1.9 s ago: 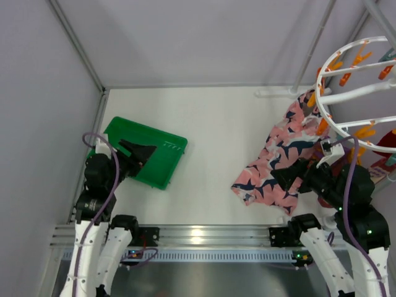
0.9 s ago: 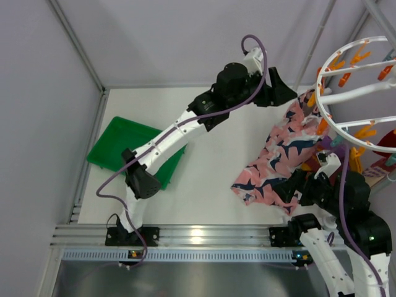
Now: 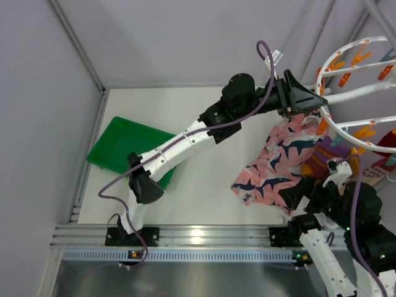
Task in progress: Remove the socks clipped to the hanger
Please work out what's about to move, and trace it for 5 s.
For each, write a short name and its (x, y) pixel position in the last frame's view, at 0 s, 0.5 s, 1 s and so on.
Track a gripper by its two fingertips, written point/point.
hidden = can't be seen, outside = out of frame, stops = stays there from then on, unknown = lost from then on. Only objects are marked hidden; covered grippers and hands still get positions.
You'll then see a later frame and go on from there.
white round clip hanger: (382, 94) (382, 94) (382, 94) (384, 88) (381, 81) (374, 73) (363, 61) (355, 52) stops
maroon sock with orange toe: (322, 162) (322, 162) (321, 162) (319, 161) (318, 157) (314, 150) (303, 136) (297, 125) (302, 121) stops
maroon sock with purple toe: (335, 176) (335, 176) (335, 176) (334, 174) (333, 168) (329, 158) (317, 143) (311, 133) (310, 130) (308, 134) (308, 133)
beige striped sock: (365, 183) (365, 183) (365, 183) (363, 183) (360, 177) (353, 167) (339, 152) (334, 140) (333, 136) stops
second beige striped sock: (380, 173) (380, 173) (380, 173) (380, 173) (377, 169) (372, 159) (363, 142) (363, 128) stops
pink shark-print cloth: (282, 158) (282, 158) (282, 158) (282, 154) (281, 150) (276, 144) (266, 134) (258, 126) (261, 123) stops
robot's left gripper: (319, 104)/(326, 100) (320, 106)/(327, 102) (319, 115)/(326, 112) (325, 108)/(328, 107) (325, 102)/(327, 100) (314, 88)/(316, 86) (290, 58)/(291, 55) (287, 67)/(296, 52) (259, 97)/(275, 94) (252, 138)/(271, 143) (268, 134)/(289, 142)
robot's right gripper: (280, 190)/(302, 190) (283, 192)/(304, 191) (284, 194)/(306, 193) (284, 194)/(306, 193) (284, 194)/(306, 193) (285, 194)/(307, 193) (286, 194)/(307, 193) (284, 194)/(306, 194) (284, 187)/(306, 188) (293, 165)/(320, 170) (306, 155)/(334, 161)

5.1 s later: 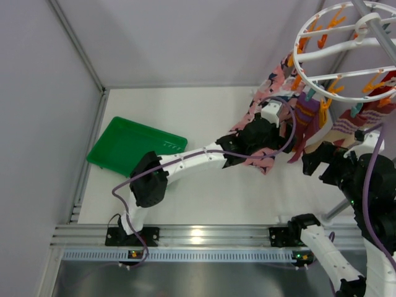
white round clip hanger: (353, 52) (353, 52) (353, 52) (353, 50) (351, 54) (348, 55) (347, 56) (347, 56) (347, 54) stops
maroon sock with orange toe: (302, 122) (304, 122) (303, 122) (295, 128) (290, 137) (286, 146) (285, 148) (284, 149) (285, 148) (285, 144) (283, 146)
beige striped sock: (332, 135) (332, 135) (332, 135) (332, 136) (325, 141) (326, 140) (327, 142) (327, 142) (327, 141) (330, 139) (325, 145)
second beige striped sock: (360, 127) (360, 127) (360, 127) (359, 127) (348, 135) (347, 135) (347, 135) (348, 136) (348, 134) (350, 132) (347, 135)
robot's left gripper: (275, 132)/(296, 140) (278, 131)/(299, 137) (296, 129)/(302, 132) (284, 141)/(284, 141) (289, 149)/(289, 149) (285, 158)/(285, 158) (284, 158)/(284, 159) (282, 160)/(282, 160) stops
robot's right gripper: (305, 155)/(333, 162) (300, 159)/(326, 164) (299, 162)/(326, 166) (292, 159)/(317, 162) (291, 113)/(316, 118) (287, 103)/(311, 108) (288, 104)/(313, 109) (284, 103)/(306, 109) (294, 94)/(310, 102) (301, 92)/(310, 97) (302, 90)/(309, 94)

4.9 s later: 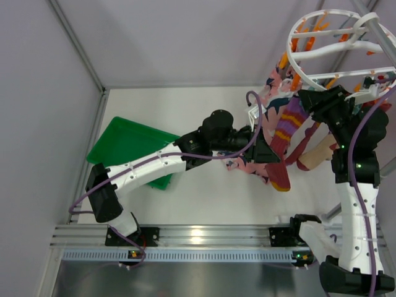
maroon sock with orange toe: (284, 143) (275, 169) (215, 132) (161, 154) (150, 159) (145, 159) stops
maroon sock with purple toe: (308, 135) (309, 134) (308, 137) (308, 136) (306, 137) (307, 137) (316, 137) (311, 137) (312, 138) (309, 142) (302, 145)
beige striped sock: (324, 146) (328, 140) (326, 143) (327, 141) (325, 143) (325, 142) (337, 141) (327, 140) (331, 137) (333, 141) (332, 144)
second beige striped sock: (346, 135) (349, 133) (348, 135) (348, 134) (348, 134) (349, 133) (357, 131) (351, 131) stops
robot's left gripper: (280, 160)/(280, 160) (278, 163)/(278, 163) (214, 128)/(214, 128) (155, 146)/(155, 146) (140, 154)/(151, 148) (161, 136)/(179, 128) (249, 145)/(267, 151) (286, 143)/(304, 158) (291, 140)/(309, 155) (301, 142)/(310, 151) (296, 153)/(297, 153)
robot's right gripper: (302, 90)/(308, 94) (306, 90)/(307, 91) (305, 92)/(307, 93) (304, 93)/(306, 94) (304, 93)/(306, 94) (291, 97)/(307, 105) (288, 110)/(304, 117) (293, 113)/(306, 114) (295, 117)/(308, 117) (295, 118)/(308, 117) (298, 106)/(316, 112)

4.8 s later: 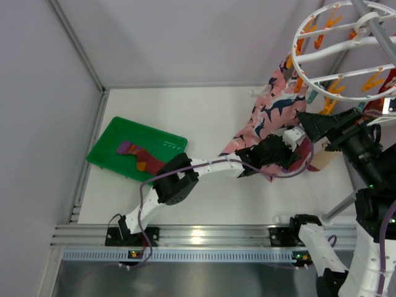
maroon sock with purple toe: (305, 146) (295, 143) (285, 141) (285, 142) (281, 141) (240, 130) (199, 118) (163, 112) (153, 135) (145, 154) (143, 162)
beige striped sock: (333, 145) (331, 144) (328, 142) (327, 140) (327, 140) (326, 140) (326, 140) stops
second beige striped sock: (354, 130) (351, 133) (349, 136) (347, 135) (346, 135) (346, 135) (346, 135) (345, 136) (343, 136) (341, 136) (344, 135)
robot's left gripper: (300, 157)/(300, 157) (283, 143)/(283, 143) (277, 155)/(277, 155) (278, 158)/(278, 158) (279, 159)/(279, 159) (279, 160)/(279, 160) (263, 151)/(263, 151) (164, 102)/(164, 102) (149, 135)/(149, 135) (146, 139)/(146, 139) (141, 142)/(164, 140)
robot's right gripper: (300, 112)/(317, 117) (298, 102)/(316, 110) (308, 97)/(328, 106) (309, 102)/(329, 111) (313, 95)/(329, 102) (319, 98)/(321, 99) (320, 98)/(322, 99) (320, 98)/(322, 99) (316, 99)/(318, 99) (312, 98)/(314, 99) (304, 98)/(315, 103)

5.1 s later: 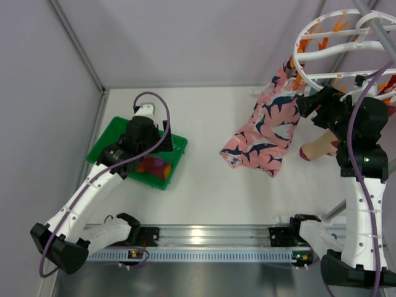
beige striped sock: (325, 140) (323, 139) (321, 137) (316, 134) (307, 130) (304, 129) (315, 140) (324, 151) (317, 147) (308, 131) (306, 131)
second beige striped sock: (348, 135) (346, 136) (343, 133) (338, 133) (329, 135) (328, 136) (337, 137) (340, 135) (337, 135) (333, 137) (331, 140)
pink shark-print cloth: (268, 123) (268, 123) (268, 121) (270, 111) (272, 104) stops
robot's left gripper: (148, 141)/(171, 140) (203, 149)/(222, 153) (270, 144)/(270, 144) (267, 126)/(267, 126) (238, 110)/(246, 109) (293, 131)/(303, 142) (291, 136)/(300, 145) (312, 143)/(318, 157) (304, 155)/(308, 166) (273, 128)/(284, 135) (299, 125)/(301, 136)
robot's right gripper: (298, 100)/(316, 107) (290, 112)/(311, 119) (286, 118)/(304, 122) (289, 120)/(307, 123) (288, 121)/(306, 124) (290, 123)/(308, 125) stops

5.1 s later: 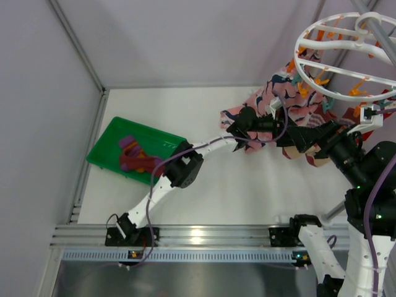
white round clip hanger: (353, 57) (353, 53) (352, 58) (351, 58) (351, 57) (348, 56) (348, 56) (345, 55) (343, 54) stops
beige striped sock: (306, 133) (299, 150) (285, 133) (282, 141) (283, 142) (264, 161) (215, 126) (163, 146) (141, 160) (142, 163) (142, 163)
second beige striped sock: (330, 141) (332, 140) (328, 136) (324, 141) (329, 137) (318, 139) (326, 137) (317, 139) stops
robot's left gripper: (302, 132)/(303, 143) (298, 165)/(298, 165) (293, 142)/(293, 142) (282, 159)/(282, 159) (282, 160)/(282, 160) (281, 161)/(281, 161) (232, 123)/(232, 123) (172, 129)/(172, 129) (132, 148)/(153, 143) (139, 145)/(160, 138) (191, 147)/(210, 150)
robot's right gripper: (289, 126)/(308, 128) (293, 124)/(313, 127) (303, 112)/(328, 118) (301, 101)/(321, 106) (306, 93)/(321, 97) (313, 92)/(315, 93) (312, 92)/(314, 93) (308, 93)/(310, 93) (305, 93)/(307, 93) stops

